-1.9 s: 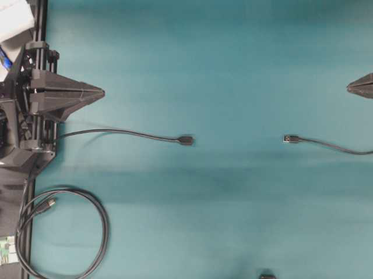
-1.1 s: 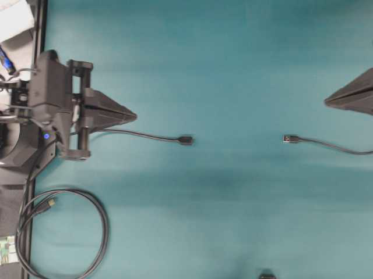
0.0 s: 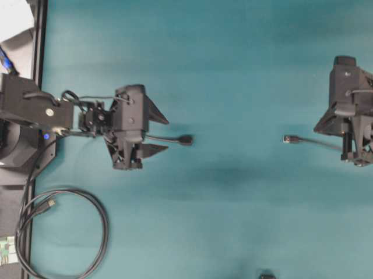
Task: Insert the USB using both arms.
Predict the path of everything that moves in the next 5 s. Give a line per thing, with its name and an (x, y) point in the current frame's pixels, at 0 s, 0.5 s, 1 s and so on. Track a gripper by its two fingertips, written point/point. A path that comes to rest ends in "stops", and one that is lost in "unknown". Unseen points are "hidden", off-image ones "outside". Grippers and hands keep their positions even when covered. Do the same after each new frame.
left gripper: (169, 123)/(168, 147) (175, 123)/(174, 148) (177, 124)/(175, 149) (177, 124)/(177, 149) (177, 127)/(176, 151) (176, 130)/(175, 152) (179, 131)/(178, 154) (180, 128)/(180, 147) (181, 128)/(181, 146) (183, 131)/(183, 145) (184, 135)/(184, 144)
right gripper: (316, 127)/(314, 130) (304, 123)/(302, 144) (297, 127)/(296, 148) (293, 130)/(291, 149) (291, 131)/(291, 146) (290, 133)/(290, 144) (291, 135)/(291, 144) (293, 136)/(293, 144) (294, 137)/(294, 144) stops

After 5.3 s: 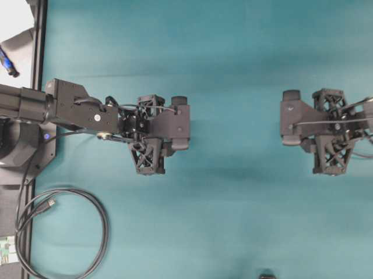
black female USB connector: hidden hidden (169, 144) (184, 139) (199, 135) (214, 148) (228, 158) (233, 159) (237, 159) (241, 159) (241, 157)
black male USB plug with metal tip: hidden hidden hidden hidden (293, 120) (291, 132) (279, 145) (270, 145) (260, 146) (255, 147) (258, 152)
left gripper: (184, 138)/(184, 142) (175, 143)/(174, 147) (167, 148)/(165, 153) (180, 142)/(178, 147) (193, 137)/(192, 141) (208, 150)/(206, 154) (220, 160)/(219, 163) (226, 161)/(224, 164) (231, 161)/(229, 165) (234, 161)/(232, 165) (234, 159)/(233, 163)
right gripper: (300, 138)/(300, 144) (303, 129)/(303, 135) (305, 120)/(305, 127) (301, 117)/(299, 123) (296, 115)/(293, 119) (296, 126)/(292, 130) (284, 140)/(280, 143) (273, 140)/(270, 144) (263, 141)/(260, 145) (258, 142)/(255, 146) (261, 147)/(258, 150)

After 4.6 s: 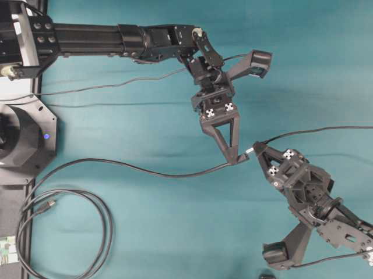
black female USB connector: (241, 158) (241, 156) (241, 160) (241, 162) (241, 161) (243, 156) (244, 149) (246, 147) (249, 146) (250, 144) (254, 142)
black male USB plug with metal tip: (255, 148) (258, 153) (256, 154) (254, 155) (255, 153) (256, 148) (258, 143) (259, 142) (260, 140) (261, 140) (266, 138)
left gripper: (234, 160)/(233, 164) (234, 159)/(233, 163) (234, 162)/(232, 166) (234, 164)/(232, 169) (235, 163)/(233, 167) (237, 158)/(235, 162) (239, 151)/(237, 155) (241, 149)/(240, 153) (244, 147)/(242, 151) (245, 146)/(243, 149) (251, 143)/(249, 146)
right gripper: (259, 142)/(255, 146) (262, 148)/(258, 151) (259, 148)/(256, 152) (257, 149)/(254, 153) (257, 148)/(254, 151) (258, 142)/(255, 146) (260, 138)/(257, 141) (260, 137)/(257, 141) (260, 137)/(256, 140) (261, 135)/(257, 139) (262, 131)/(258, 135)

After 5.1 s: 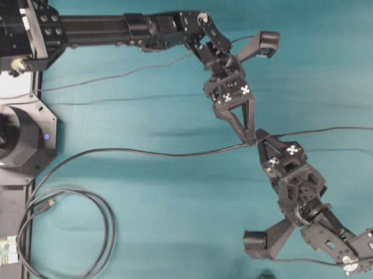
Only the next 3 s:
black female USB connector: (254, 142) (249, 140) (244, 138) (237, 137) (239, 142) stops
black male USB plug with metal tip: (266, 138) (261, 138) (256, 137) (249, 138) (251, 143) stops
left gripper: (252, 142)/(250, 146) (245, 140)/(244, 145) (239, 137)/(238, 144) (233, 134)/(232, 140) (238, 126)/(238, 144) (231, 93)/(231, 117) (152, 69)/(154, 98)
right gripper: (262, 130)/(258, 134) (303, 106)/(288, 124) (345, 81)/(319, 114) (358, 69)/(331, 104) (364, 66)/(336, 101) (372, 39)/(363, 77) (349, 28)/(342, 67)

